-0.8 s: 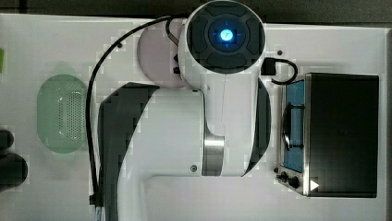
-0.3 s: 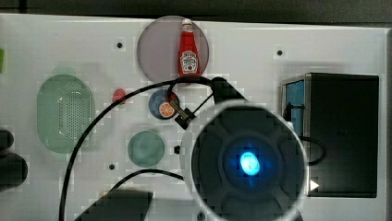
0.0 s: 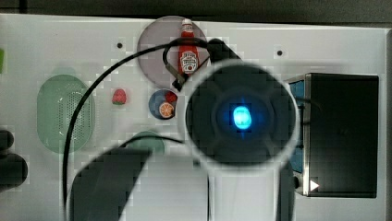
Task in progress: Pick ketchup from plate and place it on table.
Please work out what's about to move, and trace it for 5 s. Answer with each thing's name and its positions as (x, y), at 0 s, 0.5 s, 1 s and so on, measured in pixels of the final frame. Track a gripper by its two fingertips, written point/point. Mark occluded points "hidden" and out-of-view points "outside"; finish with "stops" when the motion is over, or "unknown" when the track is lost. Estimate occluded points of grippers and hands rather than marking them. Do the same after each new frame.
red ketchup bottle: (189, 51) (189, 51) (189, 51) hidden hidden (182, 47) (177, 45) (173, 43) (174, 42) (198, 47) (209, 66)
gripper: (225, 123)/(192, 92) (213, 106)/(187, 87) (206, 93)/(179, 84) (204, 72)/(177, 66) (207, 69)/(182, 66) (205, 65)/(182, 64) (198, 61)/(181, 60) (197, 61)/(180, 60) (194, 57)/(173, 54) (222, 63)/(195, 57) (233, 110)/(211, 103)

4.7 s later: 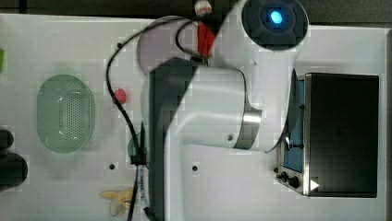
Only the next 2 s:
red ketchup bottle: (209, 49) (209, 79) (209, 109) (206, 115) (199, 119)
gripper: (231, 85)/(205, 78) (230, 121)/(210, 114) (226, 129)/(208, 123) (223, 134)/(205, 128) (228, 127)/(202, 119)

